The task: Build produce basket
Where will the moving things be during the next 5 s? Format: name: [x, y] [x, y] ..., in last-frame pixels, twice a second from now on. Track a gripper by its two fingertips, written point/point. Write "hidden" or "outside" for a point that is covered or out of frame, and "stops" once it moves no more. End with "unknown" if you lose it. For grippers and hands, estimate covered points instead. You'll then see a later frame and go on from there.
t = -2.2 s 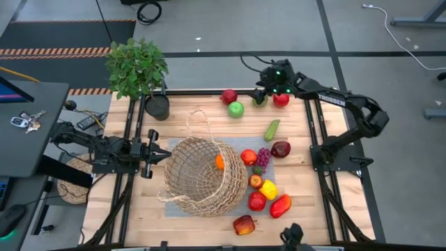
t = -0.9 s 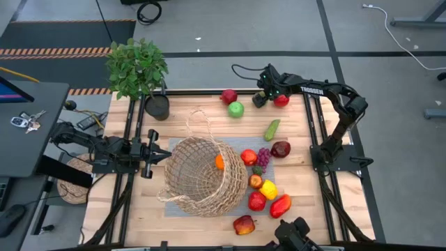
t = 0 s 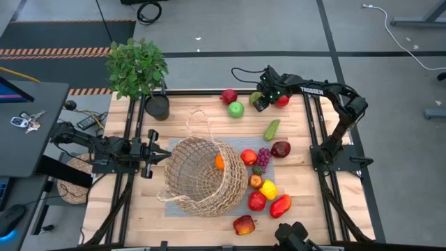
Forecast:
right gripper: [259, 107]/[271, 95] [259, 107]/[270, 94] [256, 106]/[268, 93] [254, 104]/[265, 92] [253, 106]/[264, 93] [253, 108]/[264, 95] [254, 108]/[264, 96] [253, 108]/[263, 97] [253, 109]/[262, 97] [252, 109]/[261, 98] [248, 110]/[256, 99]

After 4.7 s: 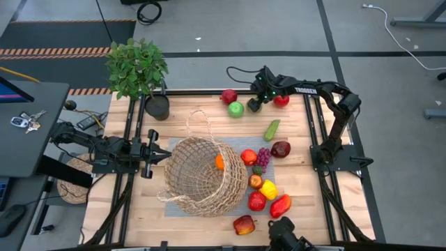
green pear: [255, 104] [250, 107] [245, 110] [239, 115] [233, 121] [230, 125] [228, 126] [227, 128] [221, 132] [212, 135] [207, 136]
right gripper: [252, 109]/[261, 98] [246, 111]/[253, 99] [240, 112]/[246, 101] [235, 118]/[239, 104] [231, 125]/[232, 109] [229, 130]/[228, 113] [228, 132]/[226, 115] [227, 135]/[224, 116] [221, 139]/[218, 121] [212, 142]/[209, 123] [206, 143]/[204, 123]

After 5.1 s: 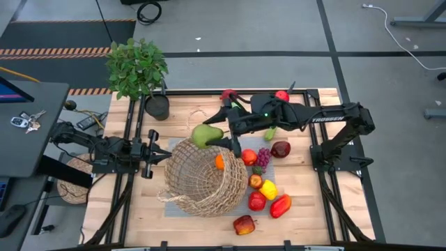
green pear: [206, 136] [202, 143] [198, 153] [195, 157] [197, 151] [196, 155] [192, 159] [190, 166] [193, 173] [197, 173] [197, 174]
right gripper: [206, 144]/[203, 123] [202, 151]/[199, 130] [197, 161]/[196, 140] [194, 165]/[193, 146] [195, 158]/[194, 140] [194, 162]/[194, 144] [189, 166]/[191, 148] [186, 173]/[188, 156] [192, 179]/[191, 163] [197, 178]/[193, 161] [200, 165]/[197, 146]

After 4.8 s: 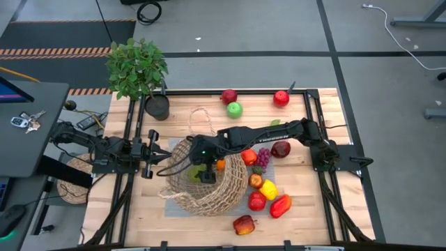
right gripper: [196, 177]/[192, 159] [206, 147]/[205, 127] [213, 136]/[214, 117] [223, 132]/[227, 116] [239, 125]/[245, 111] [254, 117]/[263, 104] [264, 119]/[274, 107] [264, 129]/[275, 117] [264, 133]/[276, 122] [266, 133]/[276, 125] [267, 132]/[277, 126]

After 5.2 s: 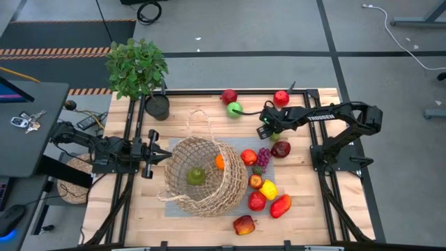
light green cucumber: [272, 130] [259, 122] [232, 127] [211, 147] [206, 154] [202, 160] [195, 158] [188, 154] [187, 156] [195, 160] [196, 162]
right gripper: [268, 132]/[277, 126] [255, 125]/[263, 118] [230, 131]/[236, 121] [209, 153]/[210, 141] [203, 157]/[208, 151] [198, 160]/[208, 160] [194, 160]/[202, 156] [189, 159]/[194, 148] [190, 163]/[194, 150] [194, 166]/[198, 153] [195, 168]/[198, 155]

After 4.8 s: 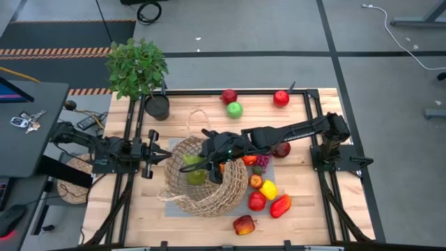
light green cucumber: [197, 162] [195, 163] [192, 165] [191, 168] [196, 177] [201, 186] [203, 195] stops
right gripper: [195, 167]/[199, 155] [194, 169]/[197, 157] [192, 171]/[195, 158] [191, 173]/[194, 160] [194, 175]/[195, 161] [196, 178]/[196, 162] [192, 169]/[193, 151] [211, 135]/[212, 117] [233, 116]/[238, 101] [235, 120]/[240, 104] [231, 116]/[237, 102]

